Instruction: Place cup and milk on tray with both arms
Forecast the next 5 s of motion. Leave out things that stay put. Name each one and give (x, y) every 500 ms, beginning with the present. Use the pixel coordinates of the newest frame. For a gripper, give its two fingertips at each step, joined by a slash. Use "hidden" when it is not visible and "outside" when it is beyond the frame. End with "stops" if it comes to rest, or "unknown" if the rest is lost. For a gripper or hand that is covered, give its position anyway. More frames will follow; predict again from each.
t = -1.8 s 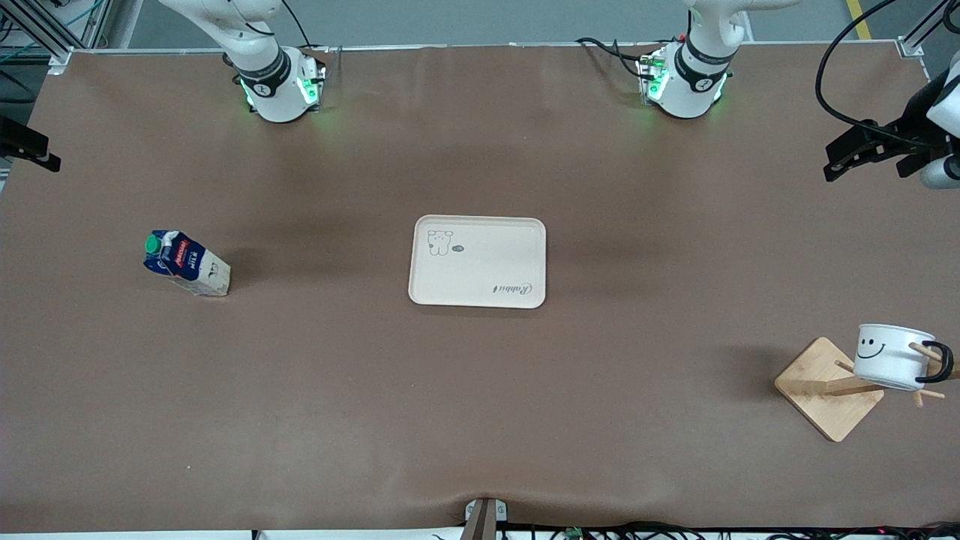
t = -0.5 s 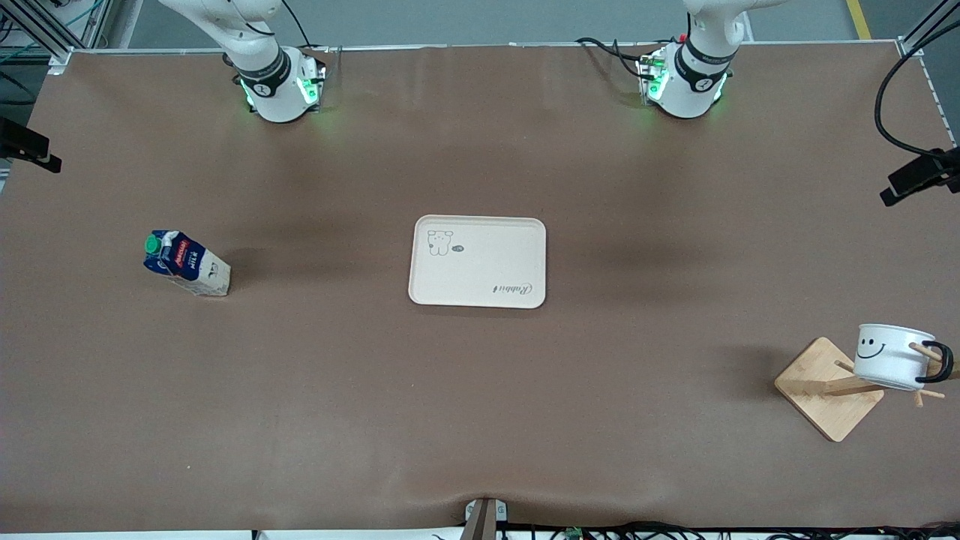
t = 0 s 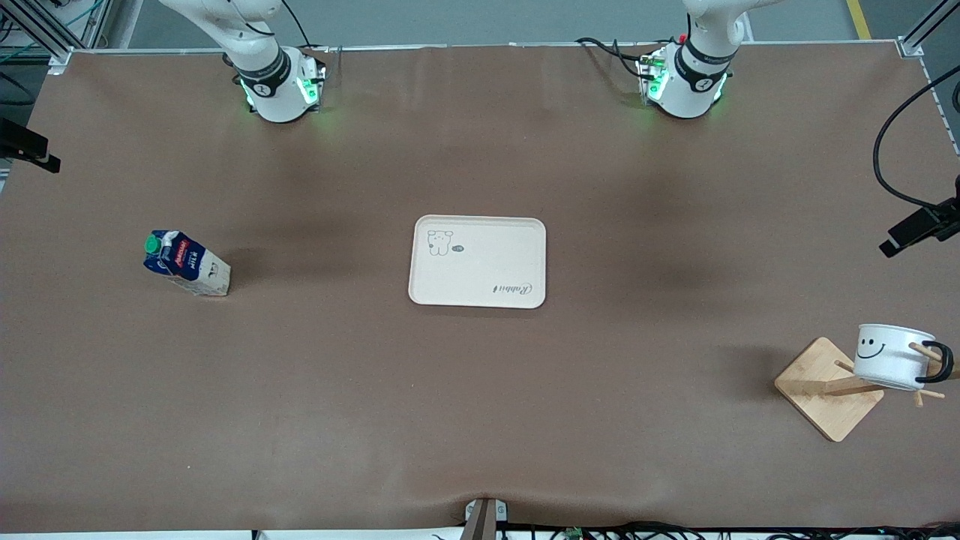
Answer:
white smiley mug: (900, 357) (900, 357) (900, 357) (900, 357) (882, 349) (859, 338) (808, 315) (724, 288) (630, 264) (565, 250) (530, 245)
robot's left gripper: (887, 253)/(934, 238) (879, 305)/(918, 288) (869, 346)/(902, 331) (868, 350)/(878, 345) (859, 352)/(863, 350) (831, 334)/(835, 333) (789, 305)/(793, 304) (702, 280)/(705, 278) (602, 257)/(605, 255) (550, 249)/(553, 247) (502, 247)/(506, 244)
robot's right gripper: outside/(56, 167) outside/(53, 167) outside/(54, 168) outside/(54, 168) outside/(54, 168) outside/(54, 169) outside/(54, 169) outside/(54, 170) outside/(51, 177) (32, 210)/(88, 204) (46, 240)/(99, 232)

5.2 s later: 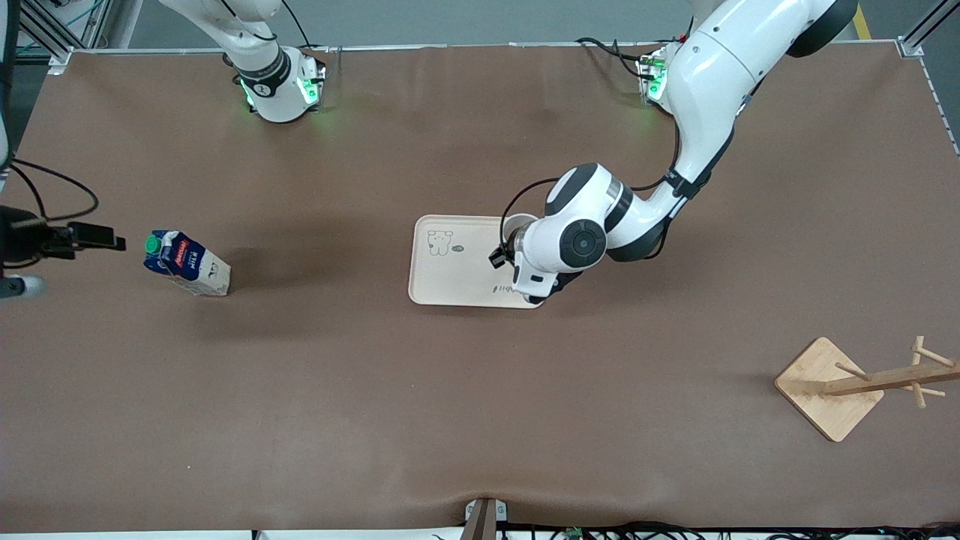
blue and white milk carton: (187, 264) (187, 264) (187, 264) (187, 264) (189, 261) (206, 259) (314, 251) (391, 260) (424, 256) (434, 251) (435, 251)
robot's left gripper: (501, 247)/(505, 245) (504, 259)/(511, 254) (503, 296)/(531, 273) (603, 308)/(642, 282) (747, 271)/(799, 251) (817, 241)/(874, 220) (824, 230)/(886, 214) (842, 212)/(909, 199) (827, 202)/(896, 193) (835, 181)/(903, 175) (825, 185)/(892, 180)
robot's right gripper: (77, 255)/(124, 247) (115, 271)/(156, 265) (116, 249)/(158, 247) (130, 244)/(171, 243) (155, 246)/(185, 245) (148, 239)/(174, 237) (284, 220)/(311, 217) (374, 237)/(399, 235) (411, 231)/(434, 231) (424, 230)/(447, 229) (419, 238)/(463, 236)

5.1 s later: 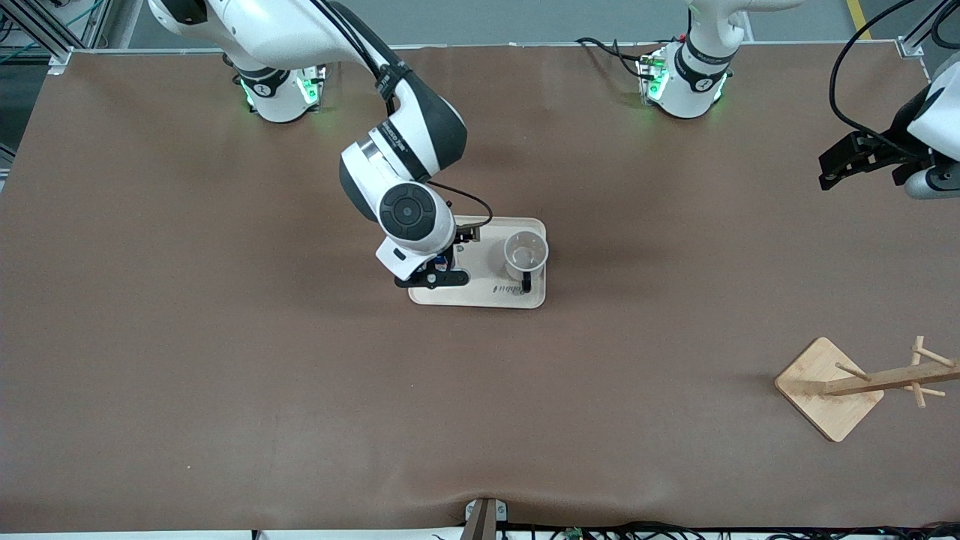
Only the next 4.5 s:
robot's right gripper: (420, 240)/(464, 238) (356, 236)/(408, 239) (179, 207)/(234, 223) (68, 186)/(124, 198) (30, 169)/(94, 169) stops

